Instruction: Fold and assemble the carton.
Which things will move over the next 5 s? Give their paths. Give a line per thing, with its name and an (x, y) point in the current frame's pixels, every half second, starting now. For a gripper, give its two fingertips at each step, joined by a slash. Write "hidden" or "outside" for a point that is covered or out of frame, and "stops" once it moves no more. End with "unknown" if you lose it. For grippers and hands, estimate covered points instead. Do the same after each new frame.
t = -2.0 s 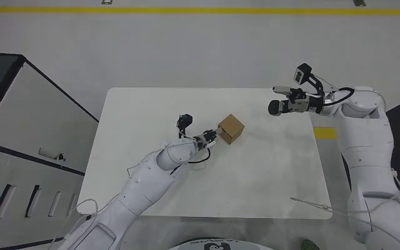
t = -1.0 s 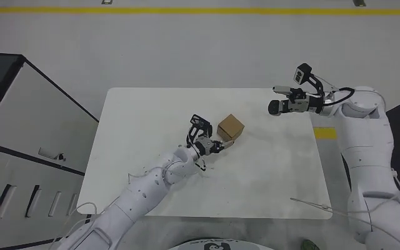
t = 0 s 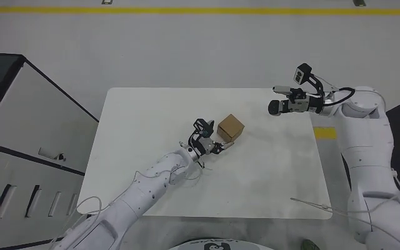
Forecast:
brown cardboard carton: (231, 129) (231, 129) (231, 129) (231, 129) (231, 127) (232, 126) (233, 126) (228, 127) (222, 128) (213, 128) (198, 126)
robot's left gripper: (212, 121)/(234, 145) (210, 121)/(234, 144) (213, 121)/(236, 143) (214, 121)/(238, 142) (219, 123)/(236, 137) (224, 121)/(236, 134) (224, 120)/(236, 137) (221, 115)/(231, 136) (213, 118)/(222, 142) (207, 117)/(214, 144) (186, 113)/(194, 146)

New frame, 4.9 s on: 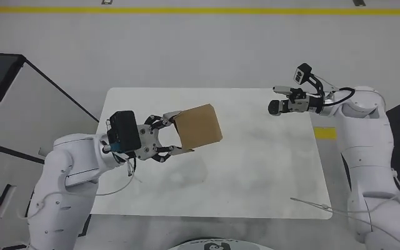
brown cardboard carton: (198, 127) (202, 121) (222, 94) (214, 96) (212, 99) (212, 102) (215, 94) (208, 91) (194, 95) (182, 93) (179, 90)
robot's left gripper: (185, 113)/(194, 146) (190, 106)/(199, 140) (209, 76)/(217, 119) (201, 75)/(211, 117) (192, 83)/(203, 128) (195, 86)/(203, 130) (201, 79)/(207, 122) (197, 87)/(198, 116) (175, 86)/(190, 126) (167, 77)/(187, 122) (154, 84)/(168, 132)

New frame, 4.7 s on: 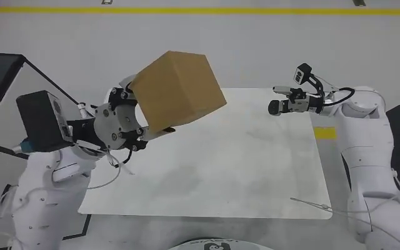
brown cardboard carton: (177, 90) (181, 90) (185, 90) (195, 90) (201, 86) (201, 91) (199, 93) (199, 91) (192, 77) (188, 68) (184, 67)
robot's left gripper: (155, 77)/(173, 125) (154, 84)/(166, 133) (162, 76)/(181, 122) (183, 82)/(200, 126) (182, 67)/(197, 111) (183, 72)/(198, 113) (186, 81)/(196, 108) (183, 86)/(184, 90) (183, 83)/(163, 57) (186, 86)/(156, 53) (190, 91)/(161, 55)

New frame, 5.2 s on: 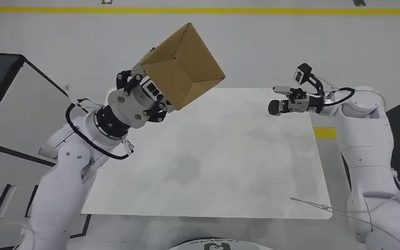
brown cardboard carton: (182, 66) (195, 77) (200, 85) (182, 76) (164, 55) (158, 44) (157, 46) (171, 66) (166, 95) (163, 97) (168, 89)
robot's left gripper: (189, 91)/(159, 54) (187, 89)/(158, 51) (198, 104)/(180, 76) (186, 95)/(156, 59) (183, 92)/(158, 58) (171, 74)/(147, 44) (169, 73)/(138, 41) (184, 90)/(155, 56) (173, 112)/(144, 77) (173, 115)/(146, 80) (178, 100)/(160, 70)

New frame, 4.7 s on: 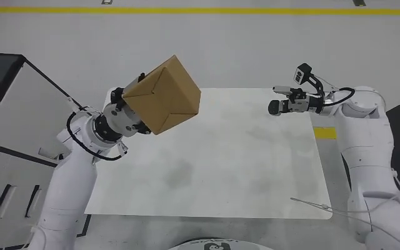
brown cardboard carton: (164, 96) (171, 85) (179, 74) (189, 69) (202, 78) (205, 83) (201, 86) (199, 83) (198, 91) (199, 93) (201, 95)
robot's left gripper: (174, 112)/(147, 79) (173, 95)/(161, 69) (173, 89)/(164, 63) (174, 79)/(178, 54) (179, 82)/(184, 59) (190, 88)/(198, 75) (185, 79)/(197, 93) (183, 75)/(194, 95) (184, 80)/(195, 117) (181, 72)/(192, 116) (187, 76)/(196, 117)

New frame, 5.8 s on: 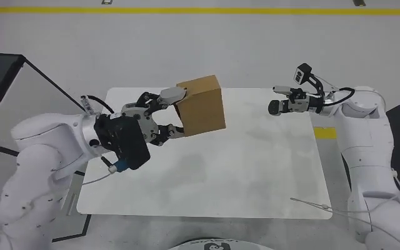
brown cardboard carton: (200, 106) (200, 106) (193, 122) (201, 131) (205, 136) (210, 146) (213, 153) (216, 155) stops
robot's left gripper: (187, 92)/(195, 127) (186, 90)/(197, 128) (183, 109)/(189, 138) (191, 119)/(195, 145) (198, 125)/(200, 147) (203, 134)/(204, 156) (207, 141)/(209, 162) (211, 145)/(211, 165) (212, 143)/(212, 163) (212, 144)/(212, 163) (210, 146)/(210, 164)

